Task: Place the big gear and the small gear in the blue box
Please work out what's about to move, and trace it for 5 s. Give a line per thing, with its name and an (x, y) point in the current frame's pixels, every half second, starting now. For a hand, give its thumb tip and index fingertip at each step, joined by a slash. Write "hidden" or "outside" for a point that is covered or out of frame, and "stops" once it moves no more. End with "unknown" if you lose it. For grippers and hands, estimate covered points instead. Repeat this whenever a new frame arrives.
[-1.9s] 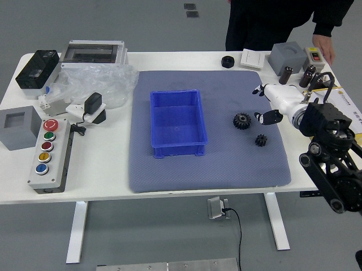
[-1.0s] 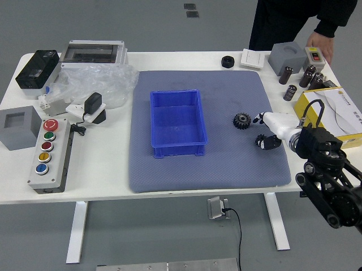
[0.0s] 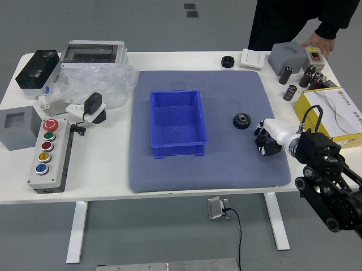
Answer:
small black gear: (261, 140) (262, 140) (262, 138) (261, 121) (233, 99) (189, 101) (180, 116) (171, 134) (167, 141) stops
white and black robot hand: (260, 147)/(256, 134) (261, 147)/(259, 137) (261, 143)/(260, 134) (260, 126)/(259, 116) (233, 106)/(230, 94) (189, 109)/(186, 97) (181, 123)/(177, 111) (190, 116)/(190, 85) (221, 115)/(226, 85) (233, 125)/(239, 102) (231, 127)/(238, 105)

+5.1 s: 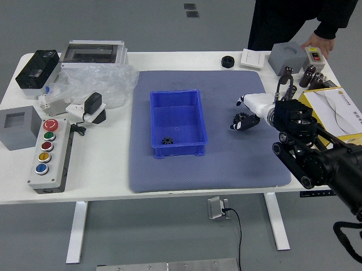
big black gear: (242, 121) (242, 121) (242, 121) (243, 121) (243, 120) (245, 117) (245, 98) (217, 82) (185, 96) (183, 107) (185, 123)
white and black robot hand: (231, 127)/(237, 105) (232, 129)/(237, 109) (234, 129)/(238, 113) (236, 128)/(240, 113) (238, 126)/(241, 112) (240, 122)/(243, 108) (240, 105)/(242, 89) (213, 92)/(213, 73) (184, 106)/(181, 86) (182, 114)/(180, 97) (190, 113)/(187, 81)
human hand on the right: (300, 47)/(326, 59) (300, 47)/(326, 59) (300, 47)/(326, 59) (300, 47)/(326, 59) (300, 47)/(326, 59) (304, 45)/(324, 59) (325, 60)/(332, 70) (324, 64)/(331, 71) stops
human hand on the left: outside outside outside outside outside (242, 7)/(237, 5) (237, 18)/(232, 17) (239, 18)/(234, 17) (235, 24)/(231, 22) (231, 23)/(225, 22) (225, 24)/(220, 22)

